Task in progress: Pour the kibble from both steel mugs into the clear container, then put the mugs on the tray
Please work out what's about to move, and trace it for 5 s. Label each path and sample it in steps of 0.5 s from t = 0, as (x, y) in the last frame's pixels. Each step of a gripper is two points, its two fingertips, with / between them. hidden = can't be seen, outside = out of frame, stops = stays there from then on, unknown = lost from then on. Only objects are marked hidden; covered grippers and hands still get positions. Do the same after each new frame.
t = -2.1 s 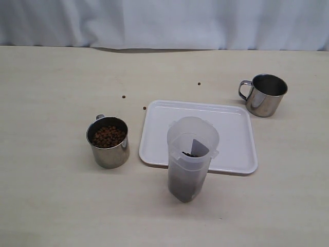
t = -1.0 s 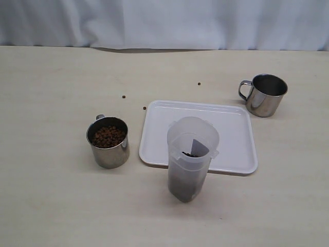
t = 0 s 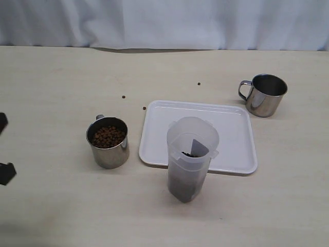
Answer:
steel mug with handle: (108, 142) (108, 142) (108, 142) (109, 141) (113, 137) (116, 134) (119, 130) stops
robot's left gripper: outside (63, 151)/(66, 153) (57, 137)/(81, 159) (58, 137)/(82, 159) (80, 129)/(98, 150) (89, 118)/(105, 141) (100, 120)/(114, 142) (103, 121)/(114, 146) (101, 124)/(112, 147) (107, 115)/(121, 138) (117, 119)/(129, 143)

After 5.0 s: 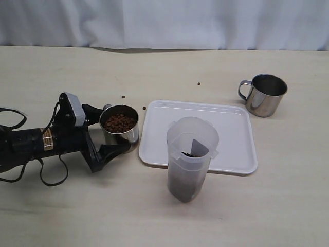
steel mug with handle: (120, 129) (119, 128) (115, 117) (112, 106) (97, 82) (98, 72) (101, 74) (106, 85) (111, 96) (135, 98) (150, 95)
robot's left gripper: (117, 119)/(129, 143) (128, 119)/(139, 143) (123, 112)/(136, 128) (122, 99)/(131, 119) (95, 67)/(113, 82) (95, 56)/(121, 75) (107, 56)/(132, 71) (80, 80)/(104, 92) (100, 79)/(125, 104) (130, 86)/(152, 116) (150, 77)/(171, 110)

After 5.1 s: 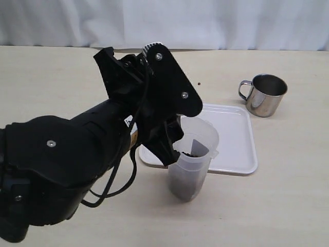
steel mug with handle: (153, 95) (158, 97) (162, 101) (162, 98) (162, 93) (165, 96) (168, 99) (169, 98) (169, 97) stops
robot's left gripper: (152, 76)/(173, 108) (162, 78)/(174, 114) (166, 81)/(172, 116) (168, 81)/(173, 117) (167, 71)/(175, 109) (167, 74)/(171, 111) (172, 78)/(174, 115) (180, 75)/(178, 112) (178, 76)/(175, 112) (177, 75)/(172, 110) (178, 75)/(171, 109)

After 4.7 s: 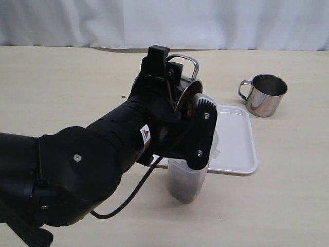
steel mug with handle: (168, 96) (168, 95) (168, 94) (168, 93) (170, 91) (173, 89) (174, 88) (175, 86) (179, 84) (182, 84) (187, 86)
robot's left gripper: (177, 75)/(172, 110) (179, 75)/(170, 109) (180, 75)/(170, 109) (181, 76)/(169, 108) (181, 76)/(168, 108) (187, 72)/(173, 105) (190, 71)/(173, 102) (191, 72)/(172, 101) (199, 66)/(178, 96) (204, 70)/(178, 96) (206, 73)/(178, 95)

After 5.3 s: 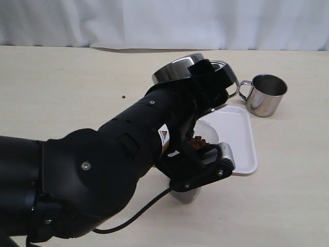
steel mug with handle: (190, 88) (190, 90) (191, 93) (178, 89) (146, 77) (143, 81) (155, 89) (163, 97) (171, 105) (173, 109) (174, 109)
robot's left gripper: (213, 76)/(181, 96) (218, 76)/(182, 93) (222, 81)/(186, 98) (192, 61)/(169, 90) (144, 68)/(152, 98) (161, 70)/(175, 89) (163, 84)/(179, 96) (171, 103)/(186, 116) (174, 105)/(189, 118) (173, 104)/(190, 119) (173, 78)/(191, 95)

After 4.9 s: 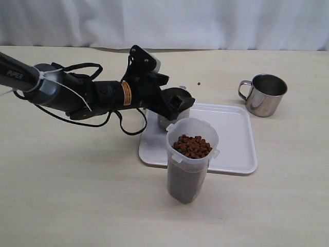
robot's left gripper: (174, 83)/(192, 99) (120, 51)/(143, 60) outside outside outside outside outside outside outside outside outside

